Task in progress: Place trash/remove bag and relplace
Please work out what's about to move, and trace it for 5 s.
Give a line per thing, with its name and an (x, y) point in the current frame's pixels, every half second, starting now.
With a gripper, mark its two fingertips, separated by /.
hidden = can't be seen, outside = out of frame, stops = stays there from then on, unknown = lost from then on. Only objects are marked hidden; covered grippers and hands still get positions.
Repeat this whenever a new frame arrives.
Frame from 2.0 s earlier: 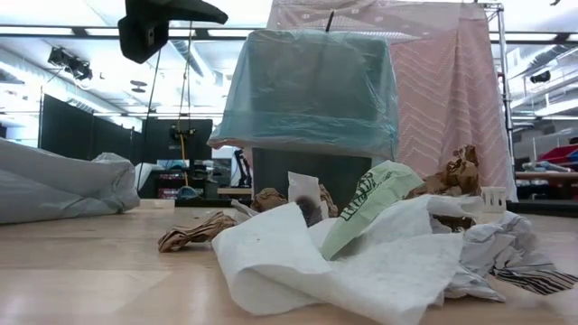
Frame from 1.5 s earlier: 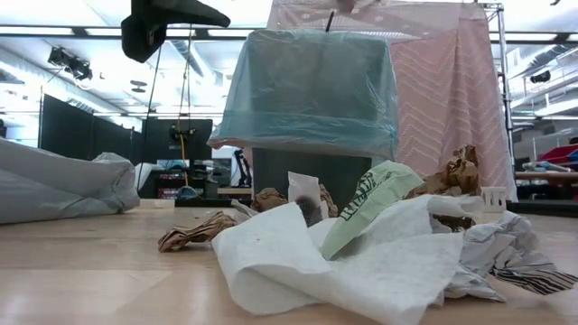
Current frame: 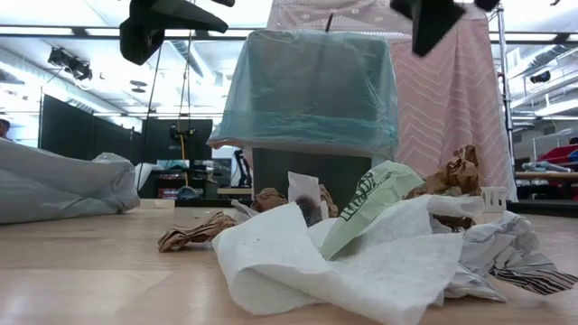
large crumpled brown paper: (449, 183) (449, 183) (449, 183) (417, 172) hidden hidden hidden hidden hidden hidden hidden
green printed wrapper: (368, 204) (368, 204) (368, 204) (292, 190) stops
robot's right gripper: (481, 8)/(423, 54) (473, 79)/(409, 122) (493, 210)/(422, 219) (452, 209)/(452, 210) (418, 67)/(418, 67) outside (308, 35)/(308, 35) (316, 77)/(317, 79) outside (471, 5)/(447, 42) (485, 116)/(447, 148)

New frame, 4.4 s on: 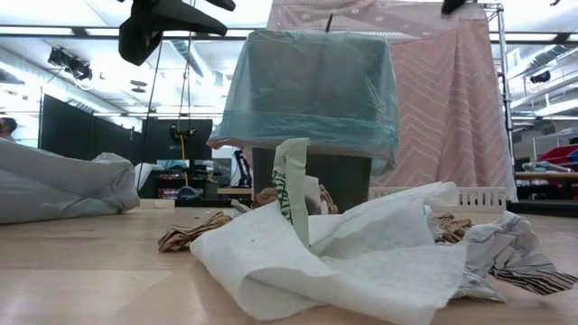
striped brown paper scrap: (450, 228) (450, 228) (450, 228) (450, 214) (459, 182) hidden hidden hidden hidden hidden hidden
robot's left gripper: (227, 31)/(235, 9) (226, 34)/(233, 12) (224, 36)/(232, 15) (224, 37)/(231, 16) (224, 38)/(231, 18) (223, 41)/(231, 22) (224, 42)/(232, 23) (224, 42)/(232, 23) (221, 46)/(230, 28) stops
robot's right gripper: outside/(447, 14) (477, 97)/(445, 131) (484, 211)/(443, 221) (439, 240)/(427, 242) (421, 123)/(421, 123) outside (319, 39)/(321, 43) outside outside/(434, 11) (365, 134)/(350, 137) (314, 191)/(309, 188)

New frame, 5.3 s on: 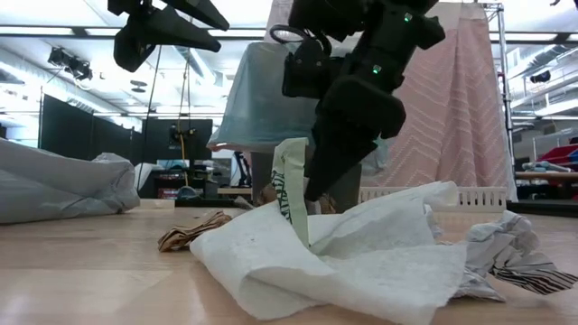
white packet with dark spot: (304, 201) (304, 201) (300, 201) (300, 202) (302, 202) (303, 202) (321, 195) (324, 109) (322, 3) hidden hidden
twisted brown paper wad: (296, 201) (300, 202) (290, 201) (288, 202) (289, 202) (289, 202) (326, 202) (336, 202) stops
robot's right gripper: (310, 196)/(308, 192) (339, 194)/(329, 190) (315, 191)/(312, 188) (323, 190)/(323, 190) (320, 148)/(314, 149) (310, 176)/(295, 171) (319, 189)/(319, 189) outside outside (328, 61)/(329, 64) outside/(401, 11)

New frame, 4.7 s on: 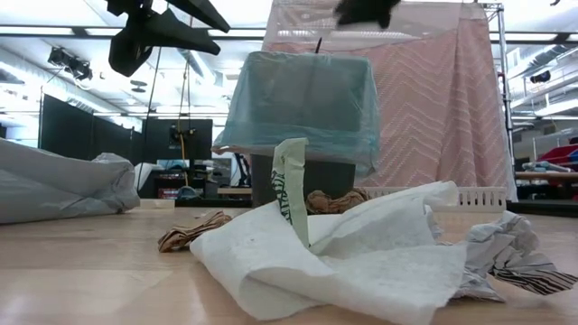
trash bin with blue liner: (303, 132) (303, 132) (303, 132) (303, 132) (303, 132) (303, 132) (303, 132) (303, 132) (301, 132) (289, 134) (287, 134)
robot's right gripper: (334, 13)/(336, 25) (441, 46)/(435, 62) (409, 142)/(407, 155) (375, 183)/(380, 188) (357, 196)/(365, 201) (369, 198)/(369, 198) (337, 155)/(341, 163) (342, 171)/(350, 179) (340, 174)/(349, 178) (327, 212)/(336, 214) (347, 197)/(347, 197)

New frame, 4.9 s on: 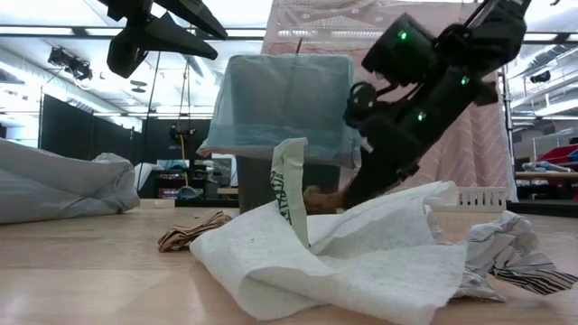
white paper towel: (336, 258) (336, 258) (336, 258) (336, 258) (336, 258) (336, 258) (321, 247) (302, 233) (293, 205) (299, 139) (310, 43)
green printed wrapper: (291, 190) (291, 190) (291, 190) (291, 190) (291, 190) (291, 190) (276, 188) (257, 186) (241, 174) (233, 200) (232, 222)
twisted striped brown paper: (199, 233) (199, 233) (199, 233) (199, 233) (199, 233) (199, 233) (187, 233) (172, 232) (163, 231) (159, 231) (157, 231)
crumpled white paper with black stripes: (495, 259) (495, 259) (495, 259) (495, 259) (495, 259) (495, 259) (490, 260) (483, 261) stops
small crumpled white paper: hidden hidden hidden hidden hidden hidden hidden hidden (343, 232) (329, 229) (319, 227)
robot's right gripper: (345, 207)/(345, 207) (360, 9)/(359, 11) outside (303, 28)/(309, 40) outside (521, 17)/(445, 95) (462, 145)/(403, 205) (373, 192)/(365, 217) (340, 191)/(340, 192) (303, 70)/(303, 70) outside

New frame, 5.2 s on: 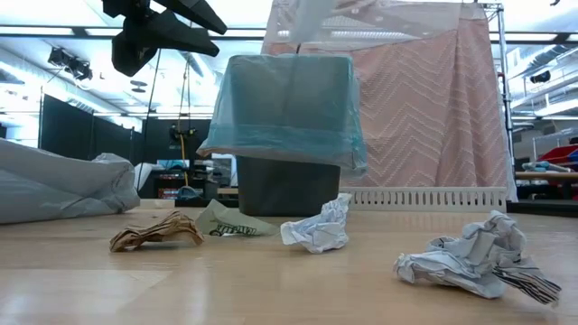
white paper towel: (314, 2) (305, 60) hidden hidden hidden hidden hidden hidden hidden hidden hidden
green printed wrapper: (232, 222) (232, 222) (232, 222) (232, 222) (232, 222) (242, 222) (284, 158) (333, 56) (354, 9) (360, 3) (365, 0)
robot's left gripper: (218, 52)/(226, 32) (217, 56)/(225, 39) (215, 59)/(223, 41) (218, 135)/(219, 119) (236, 203)/(234, 205) (239, 254)/(241, 257) (294, 183)/(294, 182) (337, 53)/(337, 53) (355, 34)/(355, 34) (364, 17)/(364, 17) (367, 6)/(367, 6)
robot's right gripper: outside (311, 18)/(311, 18) outside/(314, 12) outside/(376, 1) outside outside outside outside outside outside outside/(364, 1)

